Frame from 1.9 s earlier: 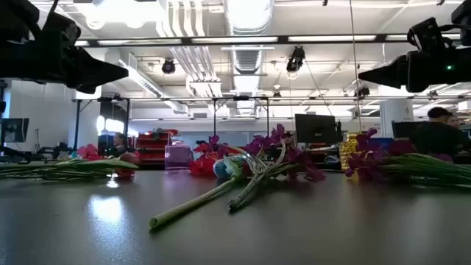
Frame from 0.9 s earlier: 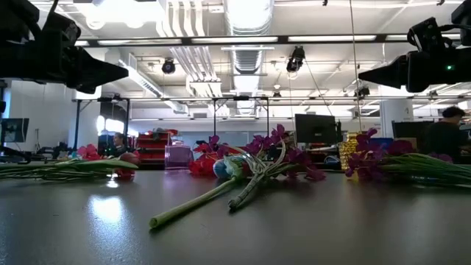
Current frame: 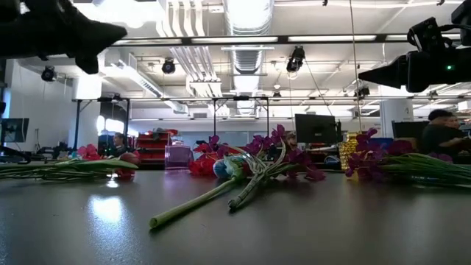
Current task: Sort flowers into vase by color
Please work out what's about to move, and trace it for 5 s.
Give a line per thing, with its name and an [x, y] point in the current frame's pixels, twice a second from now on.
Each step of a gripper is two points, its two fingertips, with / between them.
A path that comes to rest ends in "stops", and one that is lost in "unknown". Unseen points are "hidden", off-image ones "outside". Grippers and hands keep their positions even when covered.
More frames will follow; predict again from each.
dark pink tulip: [87, 165] [87, 165] [87, 165] [87, 165] [87, 165] [86, 166] [102, 144] [143, 88] [195, 38] [271, 22] [343, 44]
red flower bunch: [74, 168] [74, 168] [74, 168] [74, 168] [74, 168] [72, 168] [78, 168] [95, 168] [105, 167] stops
left gripper: [127, 31]/[126, 34] [138, 68]/[140, 67] [113, 103]/[116, 102] [61, 125]/[74, 122] [34, 152]/[24, 149] [19, 167]/[17, 164] [38, 154]/[41, 151] [109, 99]/[112, 97] [190, 52]/[192, 52] [282, 42]/[281, 43] [352, 67]/[350, 65]

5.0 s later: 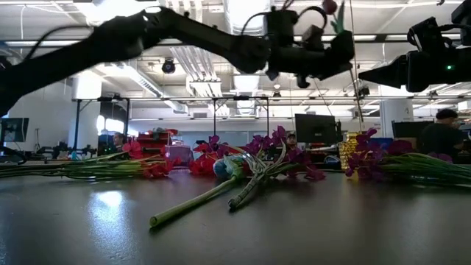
dark pink tulip: [343, 44] [323, 43] [313, 46] [313, 59] [315, 66] [315, 71] [314, 77] [311, 86] [310, 87] [311, 87] [313, 77]
left gripper: [352, 67]/[350, 65] [334, 63]/[332, 61] [328, 65]/[326, 63] [328, 83]/[326, 82] [328, 89]/[326, 87] [330, 95]/[328, 93] [327, 100]/[325, 99] [330, 107]/[328, 105] [335, 105]/[325, 108] [334, 104]/[324, 108] [329, 92]/[325, 94]

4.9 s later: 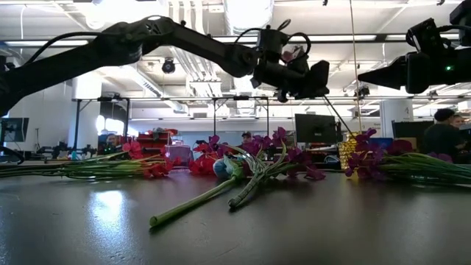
dark pink tulip: [312, 77] [316, 75] [316, 75] [315, 74] [315, 74] [316, 74] [330, 69] [343, 70] [340, 84] [338, 96] [338, 102]
left gripper: [329, 92]/[324, 94] [331, 91]/[328, 91] [330, 90]/[327, 91] [331, 88]/[328, 89] [332, 85]/[329, 86] [334, 84]/[330, 86] [336, 86]/[327, 91] [338, 87]/[322, 94] [335, 86]/[317, 93] [333, 85]/[313, 91] [331, 83]/[309, 90]
right gripper: [357, 76]/[358, 78] [357, 76]/[358, 78] [359, 71]/[360, 73] [347, 83]/[353, 87] [331, 101]/[342, 106] [333, 99]/[339, 102] [343, 97]/[346, 98] [349, 99]/[352, 100] [347, 109]/[350, 109] [343, 115]/[349, 117] [337, 107]/[358, 110]

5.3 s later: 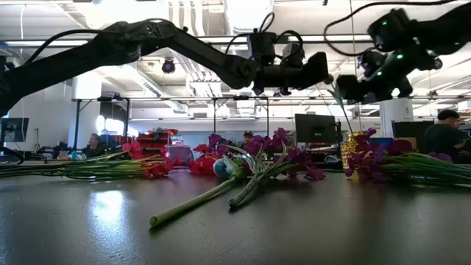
purple flower bunch: [405, 163] [405, 163] [405, 163] [405, 163] [405, 163] [405, 163] [394, 157] [356, 91] [336, 49] [340, 49] [324, 45]
left gripper: [327, 79]/[303, 88] [327, 74]/[300, 85] [280, 62]/[256, 74] [240, 53]/[219, 65] [227, 59]/[208, 70] [214, 65]/[197, 75] stops
right gripper: [341, 99]/[366, 102] [348, 91]/[361, 96] [355, 92]/[363, 96] [367, 100]/[374, 102] [401, 137]/[416, 135] [436, 173]/[458, 168] [423, 166]/[435, 164] [374, 102]/[379, 103] [345, 63]/[349, 64] [346, 65]/[350, 64] [332, 60]/[336, 60]

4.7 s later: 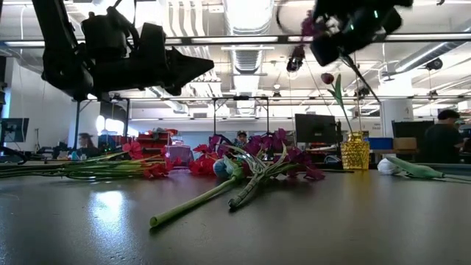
purple flower bunch: [333, 41] [317, 47] [309, 54] [322, 63] [330, 72] [332, 85] [335, 97] [334, 99] [333, 99] hidden hidden
left gripper: [214, 64]/[197, 75] [214, 64]/[197, 75] [214, 65]/[197, 75] [214, 65]/[197, 75] [214, 65]/[197, 75] [214, 65]/[197, 75] [214, 65]/[197, 76] [214, 67]/[197, 77] [214, 69]/[197, 79] [214, 70]/[197, 80] [213, 74]/[196, 83]
right gripper: [341, 55]/[344, 54] [326, 64]/[330, 63] [319, 72]/[323, 71] [329, 82]/[333, 81] [336, 91]/[339, 90] [337, 98]/[342, 97] [338, 106]/[345, 105] [320, 100]/[345, 94] [307, 97]/[335, 93] [297, 117]/[320, 122] [284, 146]/[303, 159]

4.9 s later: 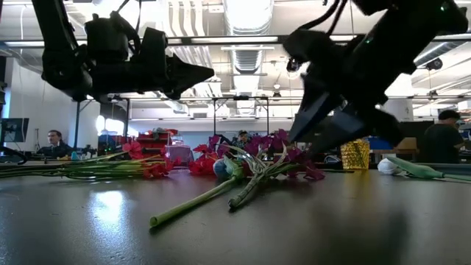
purple flower bunch: [266, 162] [268, 164] [274, 166] [296, 163] [286, 158] [287, 70] [320, 33] [330, 51] [289, 74] [286, 65] [311, 56]
blue tulip: [207, 190] [197, 191] [188, 191] stops
left gripper: [214, 72]/[197, 82] [208, 79]/[192, 88] [203, 84]/[188, 92] [203, 78]/[188, 87] [208, 69]/[191, 79] [211, 67]/[194, 78] [212, 69]/[195, 79] [212, 70]/[195, 79] [212, 72]/[195, 81] [212, 75]/[195, 85] [212, 77]/[195, 86]
right gripper: [289, 142]/[306, 157] [265, 160]/[292, 168] [252, 171]/[287, 175] [286, 158]/[319, 163] [291, 177]/[307, 169] [300, 88]/[306, 88] [332, 52]/[336, 51] [345, 65]/[349, 64] [305, 80]/[309, 81] [301, 82]/[305, 83] [324, 83]/[327, 82]

